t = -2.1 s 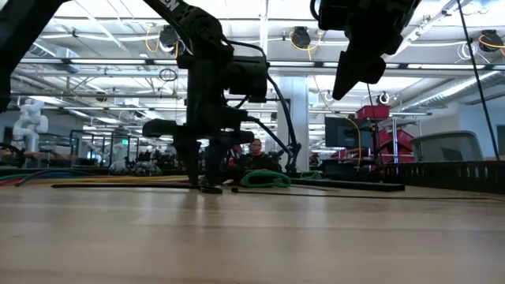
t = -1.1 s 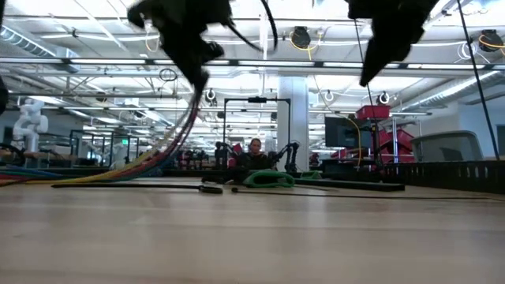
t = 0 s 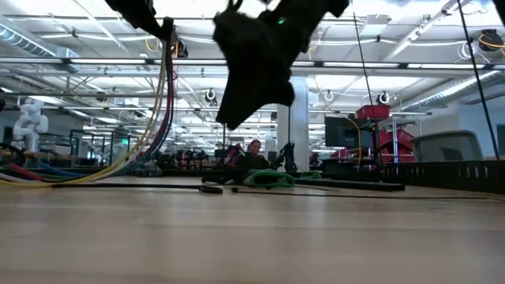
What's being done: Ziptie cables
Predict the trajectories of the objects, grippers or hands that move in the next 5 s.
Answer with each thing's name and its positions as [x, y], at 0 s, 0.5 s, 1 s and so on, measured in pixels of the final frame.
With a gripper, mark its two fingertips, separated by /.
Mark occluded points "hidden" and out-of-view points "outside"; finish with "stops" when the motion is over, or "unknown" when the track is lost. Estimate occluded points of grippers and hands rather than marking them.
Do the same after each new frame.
multicolored cable bundle: [130, 134] [126, 136] [126, 136] [127, 135] [128, 134] [129, 133] [129, 133] [130, 131] [139, 129] [154, 126] [168, 132]
looped black zip tie: [142, 187] [142, 187] [142, 187] [142, 187] [142, 187] [143, 187] [144, 187] [165, 176] [208, 138] [264, 84] [262, 46]
thin straight black zip tie: [154, 185] [154, 185] [154, 185] [154, 185] [154, 185] [154, 185] [154, 185] [157, 185] [158, 185] [159, 185] [142, 188]
robot's left gripper: [163, 37]/[163, 37] [163, 41]/[163, 41] [165, 40]/[165, 40] [170, 37]/[170, 37] [168, 34]/[168, 34] [169, 35]/[169, 35] [169, 36]/[169, 36] [170, 35]/[170, 35] outside [155, 15]/[155, 15] [200, 34]/[200, 34]
robot's right gripper: [221, 122]/[230, 128] [207, 152]/[219, 157] [206, 154]/[216, 159] [180, 137]/[193, 146] [189, 164]/[200, 169] [189, 175]/[199, 177] [192, 197]/[197, 197] [201, 190]/[201, 190] [275, 132]/[275, 132] [295, 85]/[295, 85] [274, 35]/[274, 35]

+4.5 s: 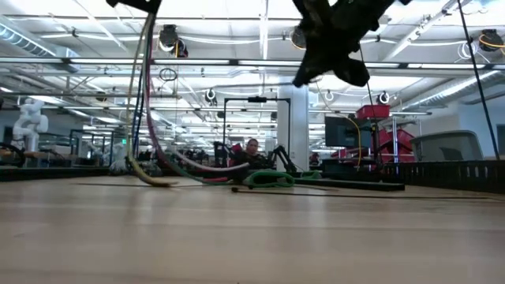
multicolored cable bundle: [154, 126] [168, 132] [184, 167] [189, 177] [189, 177] [189, 178] [189, 178] [190, 179] [191, 179] [198, 175] [206, 164]
looped black zip tie: [264, 84] [262, 46] [261, 30] [309, 26] [325, 14] hidden hidden hidden hidden hidden hidden
black and gray glove with green cuff: [254, 178] [255, 178] [260, 178] [262, 178] [262, 178] [261, 178] [261, 178] [262, 178] [263, 178] [266, 174] [241, 160]
thin straight black zip tie: [159, 185] [142, 188] [123, 187] [118, 187] [118, 187] [118, 187] [118, 187] [118, 187] [118, 187] [128, 186] [150, 184]
robot's left gripper: [155, 15]/[155, 15] [200, 34]/[200, 34] [224, 65]/[224, 65] [198, 118]/[198, 118] [245, 143]/[243, 145] [252, 158]/[266, 151] [245, 168]/[260, 162] [243, 162]/[258, 155] [243, 184]/[258, 179] [257, 178]/[260, 177] [264, 117]/[266, 115]
robot's right gripper: [295, 85]/[295, 85] [274, 35]/[274, 35] [257, 30]/[257, 30] [310, 34]/[310, 34] [321, 21]/[321, 21] [322, 15]/[322, 15] outside outside outside outside outside

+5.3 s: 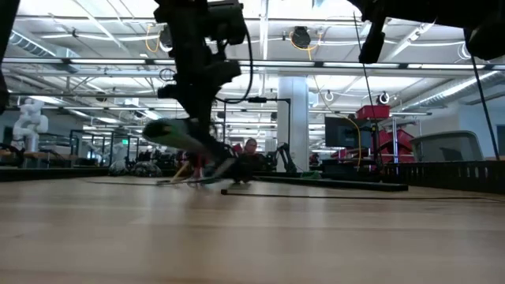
multicolored cable bundle: [201, 158] [234, 136] [245, 97] [238, 94] [191, 110] [126, 110] [97, 103] [107, 103] [122, 104] [147, 101] [138, 79]
looped black zip tie: hidden hidden [325, 53] [295, 112] [275, 121] [268, 83] [240, 57] [211, 53] [212, 38] [207, 16] hidden
black and gray glove with green cuff: [197, 147] [204, 174] [232, 171] [237, 174] stops
thin straight black zip tie: [162, 184] [181, 184] hidden hidden hidden hidden hidden hidden hidden hidden hidden
robot's left gripper: [204, 129]/[206, 128] [236, 109]/[237, 108] [251, 20]/[252, 19] [250, 15]/[251, 14] [201, 63]/[202, 61] [153, 40]/[155, 37] [174, 46]/[176, 44] [189, 47]/[190, 44] [183, 38]/[183, 36] [193, 25]/[192, 22] outside
robot's right gripper: outside [323, 1]/[323, 1] [324, 84]/[324, 84] [297, 95]/[297, 95] [292, 133]/[292, 133] [272, 73]/[272, 73] [245, 77]/[245, 77] [211, 61]/[211, 61] [223, 40]/[223, 40] [214, 18]/[214, 18] [209, 67]/[209, 67]

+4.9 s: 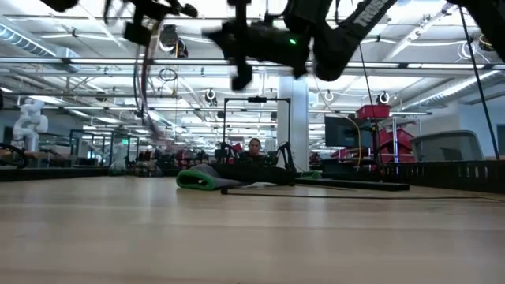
multicolored cable bundle: [148, 79] [96, 79] [108, 67] [107, 67] [107, 67] [105, 67] [105, 67] [99, 65] [91, 63] [87, 62] [84, 62]
robot's left gripper: [180, 9]/[181, 6] [161, 10]/[163, 8] [152, 1]/outside [151, 1]/outside [151, 1]/outside [149, 0]/outside [149, 0]/outside outside outside outside outside
robot's right gripper: [204, 34]/[204, 34] [228, 127]/[228, 127] [205, 154]/[215, 156] [215, 166]/[223, 167] [209, 175]/[217, 177] [195, 171]/[204, 174] [205, 186]/[206, 186] [222, 149]/[222, 149] [277, 30]/[277, 30] [266, 30]/[266, 30] [277, 154]/[277, 154]

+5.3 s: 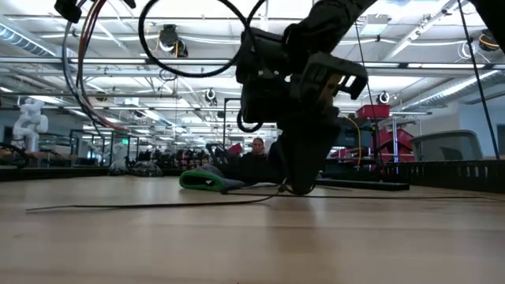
multicolored cable bundle: [83, 62] [82, 62] [81, 62] [93, 65] [168, 111] [198, 133] [206, 142] [213, 144] [221, 161] [225, 169] [204, 122]
looped black zip tie: [178, 203] [170, 195] [162, 187] [158, 202] stops
robot's left gripper: outside outside outside [150, 2]/outside [194, 78]/[195, 76] [238, 70]/[238, 67] [249, 68]/[250, 64] [251, 93]/[252, 88] [296, 132]/[297, 127] [289, 157]/[291, 154] [259, 35]/[260, 32]
robot's right gripper: [299, 191]/[299, 191] [260, 179]/[254, 187] [215, 149]/[215, 153] [311, 120]/[304, 126] [381, 124]/[381, 132] [352, 118]/[354, 134] [338, 107]/[338, 127] [338, 103]/[351, 127] [352, 80]/[366, 108] [378, 36]/[387, 72] [326, 137]/[327, 144]

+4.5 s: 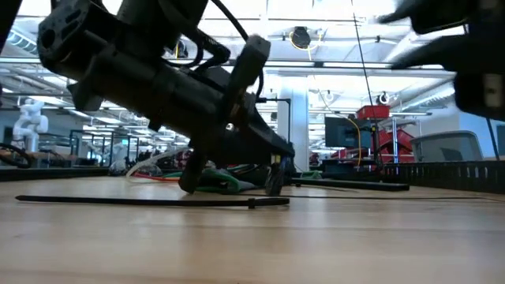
multicolored cable bundle: [225, 169] [204, 122] [162, 59] [158, 60] [154, 62] [150, 63] [126, 50] [103, 50] [131, 80] [158, 79] [174, 63]
looped black zip tie: [158, 202] [158, 202] [158, 202] [168, 201] [178, 200] [188, 199] [221, 62] hidden [255, 4] [229, 16] hidden
robot's left gripper: [289, 157]/[291, 154] [259, 35]/[260, 32] outside outside outside outside outside outside [185, 6]/[187, 3] outside outside
robot's right gripper: [378, 36]/[387, 72] [326, 137]/[327, 144] [249, 169]/[252, 172] [227, 176]/[231, 180] [230, 213]/[234, 213] [237, 203]/[237, 203] [275, 56]/[275, 56] outside outside [237, 5]/[237, 5] outside

